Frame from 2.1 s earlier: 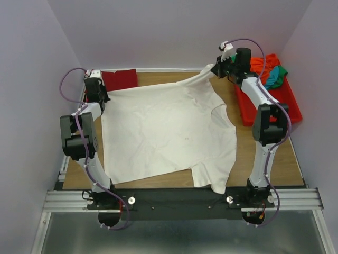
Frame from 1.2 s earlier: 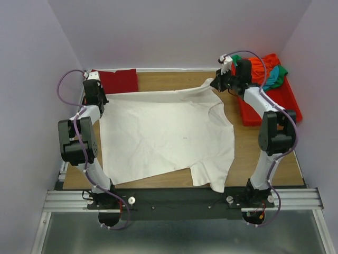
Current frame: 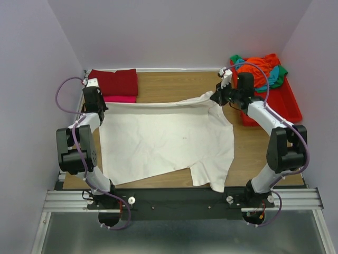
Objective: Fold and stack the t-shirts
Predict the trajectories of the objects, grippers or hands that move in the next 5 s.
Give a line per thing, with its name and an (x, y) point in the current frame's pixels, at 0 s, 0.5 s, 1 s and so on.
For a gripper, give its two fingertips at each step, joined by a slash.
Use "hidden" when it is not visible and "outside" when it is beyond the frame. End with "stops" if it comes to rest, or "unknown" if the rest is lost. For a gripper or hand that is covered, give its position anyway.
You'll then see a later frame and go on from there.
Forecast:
robot's left gripper: (100, 104)/(100, 104) (100, 108)/(100, 108) (102, 111)/(102, 111) (92, 114)/(103, 111) (94, 110)/(106, 108) (103, 107)/(115, 107) (106, 107)/(118, 107) (106, 106)/(118, 106) stops
robot's right gripper: (210, 97)/(210, 97) (211, 100)/(211, 100) (211, 101)/(211, 101) (212, 101)/(212, 101) (211, 103)/(211, 103) (205, 109)/(205, 109) (205, 121)/(207, 116) (203, 119)/(209, 111) (196, 119)/(201, 114) (198, 118)/(198, 118) (188, 126)/(188, 126)

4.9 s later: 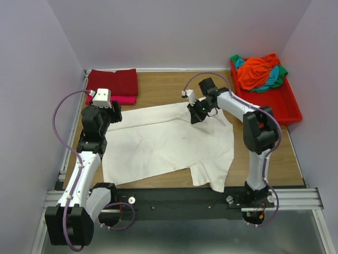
robot's right gripper: (191, 123)/(191, 123) (184, 139)/(185, 133) (181, 121)/(184, 117) (177, 126)/(182, 121) (177, 127)/(182, 122) (175, 130)/(179, 125) (179, 127)/(179, 127) (179, 128)/(179, 128) (177, 133)/(178, 132) (195, 111)/(200, 107) (214, 100)/(219, 99)

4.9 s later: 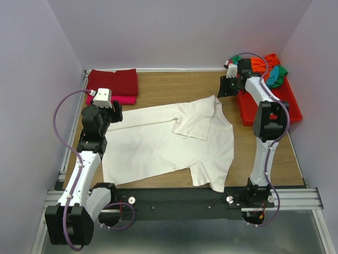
white t-shirt: (169, 142) (169, 142) (169, 142) (170, 141) (170, 140) (172, 136) (174, 132) stops
robot's left gripper: (109, 104)/(121, 105) (110, 105)/(122, 106) (110, 105)/(122, 106) (113, 107)/(122, 107) (113, 115)/(115, 114) (108, 117)/(108, 117) (107, 119)/(107, 119) (87, 89)/(96, 86) (129, 91)/(142, 96) (148, 125)/(160, 131) (148, 132)/(161, 138)
robot's right gripper: (217, 97)/(222, 96) (211, 101)/(215, 101) (210, 98)/(213, 98) (214, 99)/(214, 99) (216, 95)/(216, 95) (217, 91)/(217, 91) (218, 86)/(218, 86) (220, 80)/(230, 79) (209, 124)/(212, 107) (209, 160)/(207, 143) (225, 160)/(222, 146)

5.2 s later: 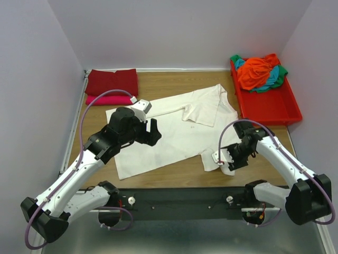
robot's left gripper: (147, 130)/(161, 136) (148, 128)/(162, 134) (148, 128)/(162, 134) (148, 129)/(162, 135) (147, 131)/(161, 136) (147, 134)/(163, 135) (151, 146)/(162, 140) (146, 159)/(153, 150) (138, 171)/(139, 167) (138, 174)/(141, 167) (141, 172)/(142, 168)
robot's right gripper: (234, 167)/(228, 156) (239, 175)/(232, 169) (238, 178)/(232, 172) (234, 175)/(232, 173) (230, 173)/(230, 173) (225, 158)/(225, 158) (226, 137)/(226, 137) (226, 127)/(226, 127) stops

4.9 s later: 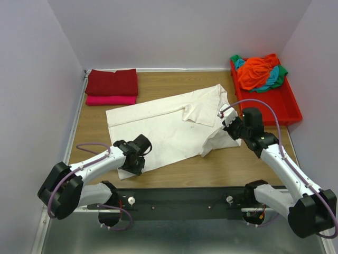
robot's left gripper: (140, 172)/(142, 168) (142, 163)/(143, 161) (142, 156)/(142, 155) (140, 164)/(143, 157) (140, 165)/(144, 157) (140, 156)/(145, 148) (140, 156)/(144, 148) (140, 155)/(145, 148) (141, 154)/(145, 147) stops
robot's right gripper: (227, 127)/(227, 127) (227, 127)/(227, 127) (223, 114)/(223, 114) (220, 104)/(220, 104) (219, 100)/(219, 100) (216, 97)/(216, 97) (215, 96)/(215, 96) (215, 94)/(215, 94) (215, 93)/(215, 93) (215, 88)/(215, 88) (212, 86)/(212, 86)

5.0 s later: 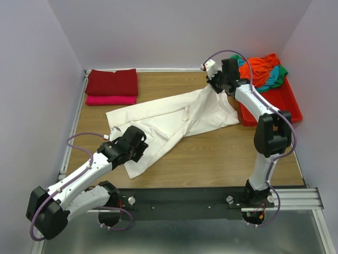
white t-shirt: (170, 124) (170, 124) (170, 124) (170, 124) (170, 124) (170, 123) (171, 120) stops
robot's left gripper: (142, 153)/(147, 146) (142, 164)/(149, 156) (142, 174)/(147, 167) (138, 181)/(142, 173) (136, 177)/(139, 169) (138, 171)/(139, 170) (131, 154)/(131, 154) (122, 146)/(122, 146) (115, 138)/(115, 138) (112, 136)/(112, 136) (111, 137)/(111, 137)
robot's right gripper: (212, 86)/(212, 86) (211, 86)/(211, 86) (210, 86)/(210, 86) (210, 89)/(210, 89) (211, 91)/(211, 91) (211, 89)/(211, 89) (211, 86)/(211, 86) (215, 81)/(215, 81) (220, 81)/(220, 81) (224, 84)/(224, 84) (232, 96)/(232, 96)

